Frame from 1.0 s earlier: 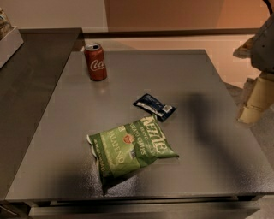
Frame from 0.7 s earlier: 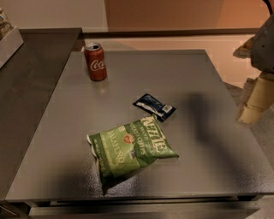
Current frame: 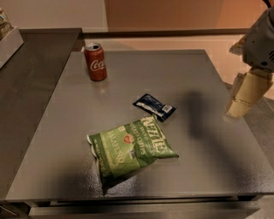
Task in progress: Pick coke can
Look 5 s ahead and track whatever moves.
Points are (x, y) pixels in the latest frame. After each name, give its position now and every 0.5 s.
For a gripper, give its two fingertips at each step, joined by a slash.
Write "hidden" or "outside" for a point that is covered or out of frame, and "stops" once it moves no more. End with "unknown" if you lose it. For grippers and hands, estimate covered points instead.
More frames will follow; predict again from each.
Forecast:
robot gripper: (231, 119)/(229, 103) (207, 109)/(207, 96) (185, 99)/(186, 87) (169, 87)/(171, 77) (156, 78)/(160, 68) (144, 71)/(148, 61) (132, 68)/(136, 58) (121, 69)/(125, 58) (113, 70)/(117, 58) (104, 70)/(108, 58) (93, 69)/(98, 56)

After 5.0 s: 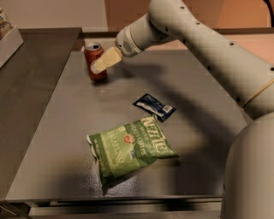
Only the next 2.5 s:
red coke can: (95, 62) (95, 62) (95, 62) (96, 62) (97, 61) (95, 45)
robot gripper: (93, 69)/(98, 56) (85, 70)/(89, 56) (81, 67)/(85, 53) (80, 63)/(84, 50) (83, 59)/(85, 51) (80, 43)/(82, 36)

